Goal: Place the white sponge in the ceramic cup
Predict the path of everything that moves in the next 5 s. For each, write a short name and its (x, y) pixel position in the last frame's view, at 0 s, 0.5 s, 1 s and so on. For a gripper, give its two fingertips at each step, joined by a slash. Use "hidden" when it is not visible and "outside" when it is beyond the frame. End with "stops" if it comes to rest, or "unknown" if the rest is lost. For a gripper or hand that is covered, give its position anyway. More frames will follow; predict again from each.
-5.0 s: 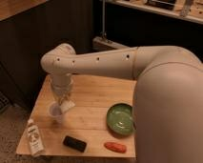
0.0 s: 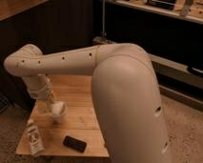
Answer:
white sponge: (57, 108) (57, 107) (56, 106) (56, 106) (58, 105) (59, 105) (60, 105) stops
robot's right gripper: (48, 110)/(51, 105) (47, 112)/(51, 103) (45, 113)/(49, 103) (44, 116)/(50, 101) (50, 107)/(51, 105) (50, 105)/(51, 104) (51, 105)/(52, 103) stops

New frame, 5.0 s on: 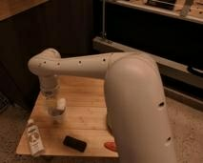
robot's right gripper: (52, 105)/(52, 103) (53, 104)/(53, 103) (53, 105)/(53, 102) (52, 106)/(52, 104) (50, 107)/(51, 106) (50, 107)/(50, 105) (57, 109)/(57, 107) (55, 109)/(55, 108) (54, 110)/(53, 109) stops

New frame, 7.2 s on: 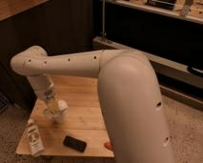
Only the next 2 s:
white sponge: (61, 107) (60, 105) (58, 104) (58, 102) (56, 103)
robot's right gripper: (53, 111)/(52, 110) (51, 112)/(50, 111) (50, 109)/(49, 108) (54, 103)/(53, 102) (57, 102)/(56, 101)

